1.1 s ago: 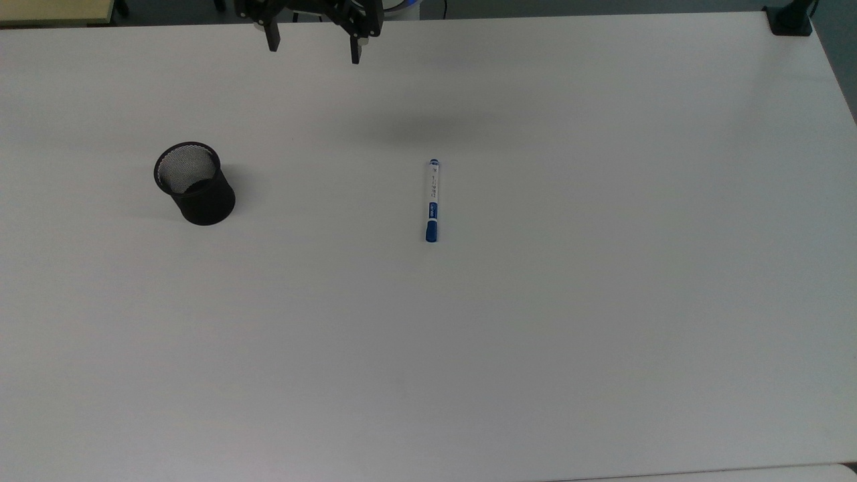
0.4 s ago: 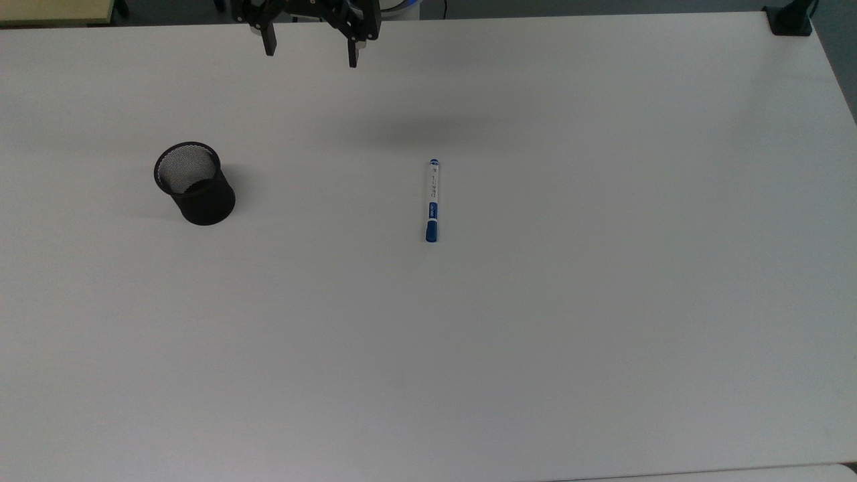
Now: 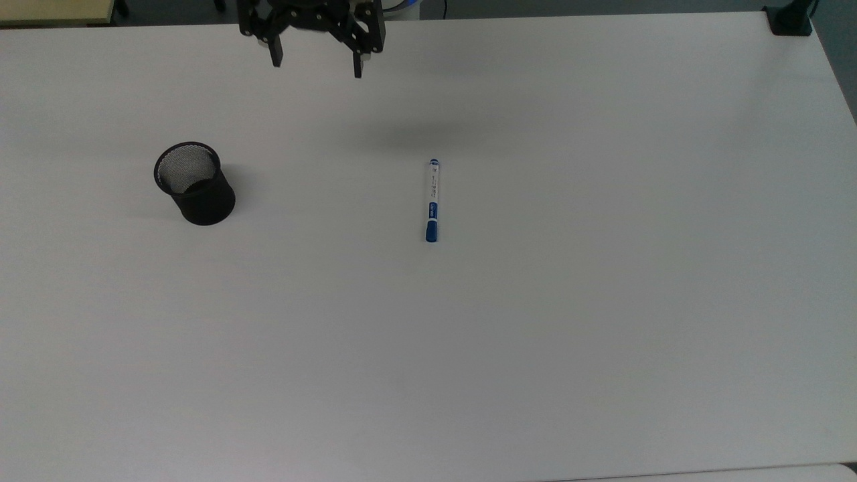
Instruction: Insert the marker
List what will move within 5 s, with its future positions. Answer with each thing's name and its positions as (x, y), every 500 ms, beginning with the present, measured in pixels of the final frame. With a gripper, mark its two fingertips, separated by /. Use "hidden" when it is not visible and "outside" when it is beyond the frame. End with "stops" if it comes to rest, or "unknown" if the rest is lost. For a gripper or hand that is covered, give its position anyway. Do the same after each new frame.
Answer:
blue and white marker: (433, 201) (433, 201) (433, 201) (433, 201) (433, 201) (388, 188) (308, 167) (204, 155) (165, 167) (177, 186) (186, 185)
gripper: (282, 64)/(356, 73) (323, 116)/(393, 115) (385, 175)/(448, 166) (415, 225)/(458, 227) (420, 235)/(443, 238) (416, 237)/(427, 239) (298, 199)/(311, 202) (174, 177)/(188, 181) (148, 191)/(160, 195) (150, 201)/(165, 205) (107, 168)/(167, 188)

